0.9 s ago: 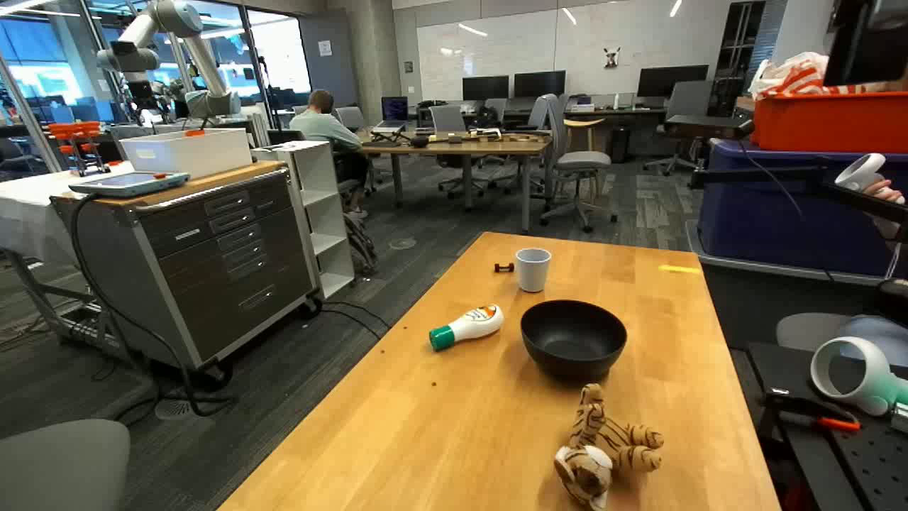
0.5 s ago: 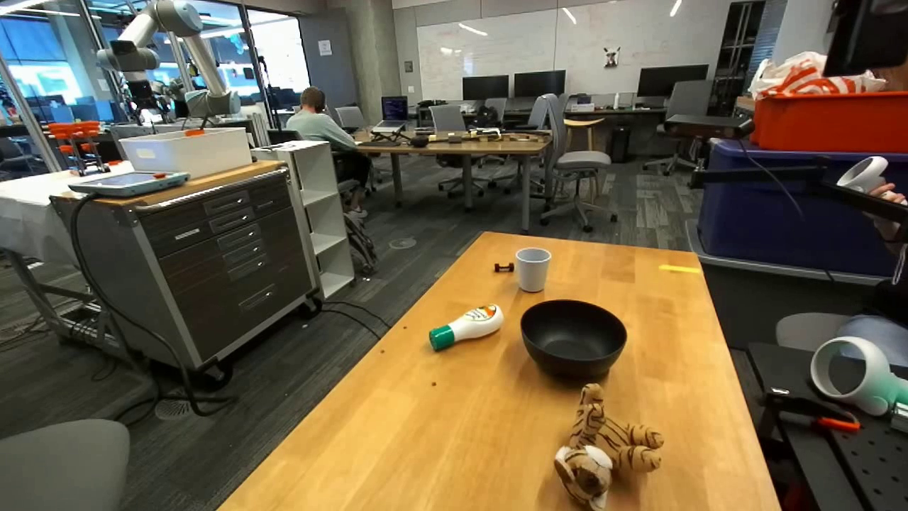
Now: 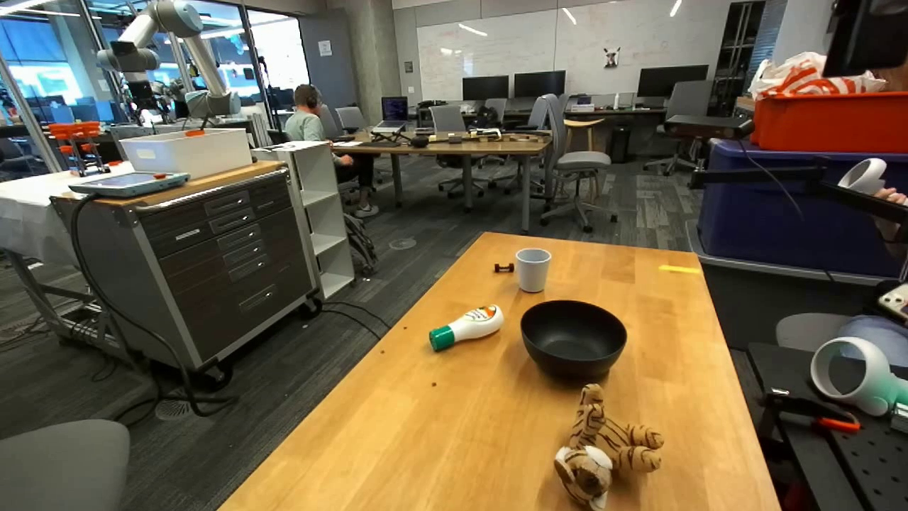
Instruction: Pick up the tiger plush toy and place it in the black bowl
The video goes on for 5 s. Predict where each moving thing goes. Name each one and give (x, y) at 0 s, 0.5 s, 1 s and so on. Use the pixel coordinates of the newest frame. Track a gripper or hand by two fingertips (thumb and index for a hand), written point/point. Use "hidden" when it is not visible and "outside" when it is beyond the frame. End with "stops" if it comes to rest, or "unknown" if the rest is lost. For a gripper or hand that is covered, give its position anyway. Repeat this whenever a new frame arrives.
human hand on the left: (890, 190)/(874, 199) (900, 142)/(889, 129) (882, 169)/(866, 158) (862, 201)/(841, 194) (850, 234)/(820, 225) (846, 257)/(813, 252) (841, 273)/(814, 270) (819, 278)/(790, 274) (806, 284)/(778, 276) outside outside
gripper: (838, 73)/(862, 68) (838, 73)/(862, 68) (813, 85)/(820, 83) (758, 149)/(734, 164) (727, 250)/(695, 289) (699, 316)/(661, 358) (656, 343)/(612, 380) (639, 372)/(593, 409) (621, 386)/(571, 422) (599, 399)/(561, 423) (584, 420)/(576, 425)

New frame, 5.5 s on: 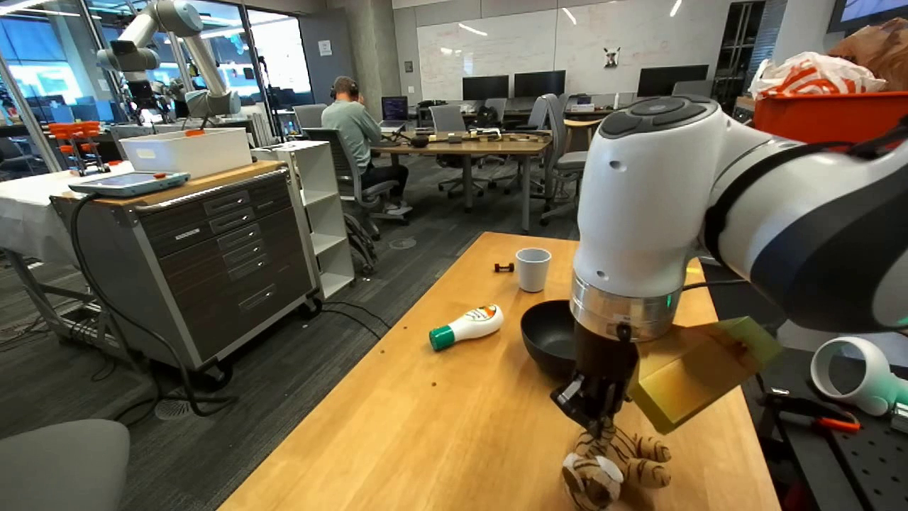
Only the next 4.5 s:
tiger plush toy: (611, 461) (593, 391) (580, 337) (576, 306) (573, 289) (572, 307) (571, 326) (571, 334) stops
human hand on the left: outside outside (804, 209)/(779, 209) (792, 223)/(765, 225) (783, 235)/(754, 237) (781, 239)/(752, 235) (780, 243)/(750, 233) (792, 228)/(765, 218) (814, 200)/(790, 194) (831, 202)/(808, 200)
gripper: (598, 428)/(591, 432) (589, 371)/(582, 373) (562, 284)/(556, 285) (567, 255)/(561, 256) (570, 263)/(565, 263) (573, 285)/(568, 286) (578, 297)/(565, 299) (589, 287)/(544, 293) (582, 265)/(524, 275) (624, 250)/(572, 273)

